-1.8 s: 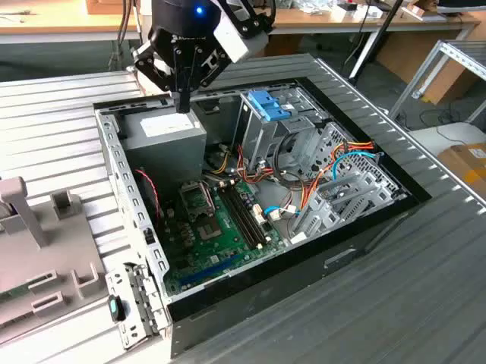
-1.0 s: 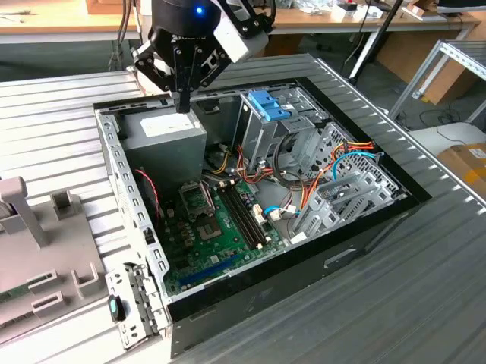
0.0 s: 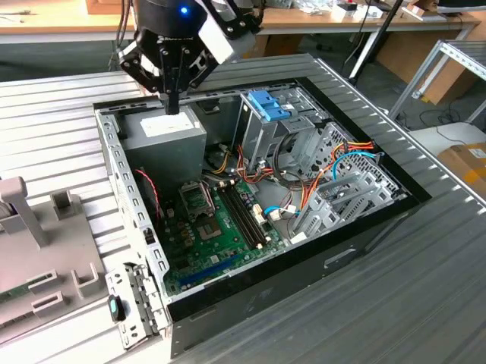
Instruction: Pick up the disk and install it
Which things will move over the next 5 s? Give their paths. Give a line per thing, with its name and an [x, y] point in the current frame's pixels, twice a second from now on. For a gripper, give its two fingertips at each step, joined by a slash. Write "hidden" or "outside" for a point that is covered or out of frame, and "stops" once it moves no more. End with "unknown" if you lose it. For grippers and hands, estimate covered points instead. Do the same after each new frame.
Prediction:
gripper: [180, 111]/[179, 111] [160, 113]/[159, 114] [146, 116]/[145, 116] [128, 119]/[127, 119] [101, 125]/[100, 125] [92, 126]/[92, 126] [85, 127]/[84, 127] [77, 129]/[76, 129] [74, 130]/[73, 130] stops

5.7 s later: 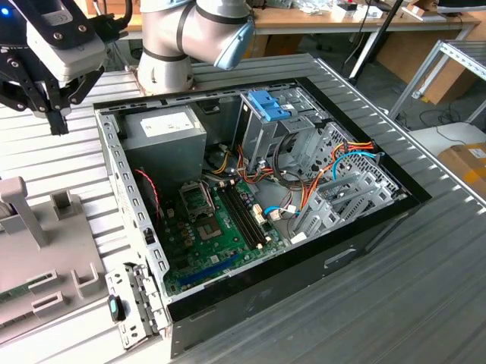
gripper: [65, 131]/[64, 132] [64, 132]/[64, 132] [62, 132]/[62, 132] [61, 132]/[60, 132] [57, 133]/[57, 133] [39, 136]/[38, 137] [34, 137]/[33, 137] [32, 138]/[32, 138] [25, 139]/[24, 139] [3, 143]/[3, 143] outside

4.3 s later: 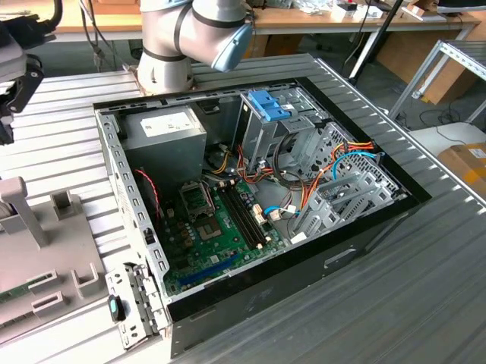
gripper: [10, 142]/[10, 142] outside outside outside outside outside outside outside stops

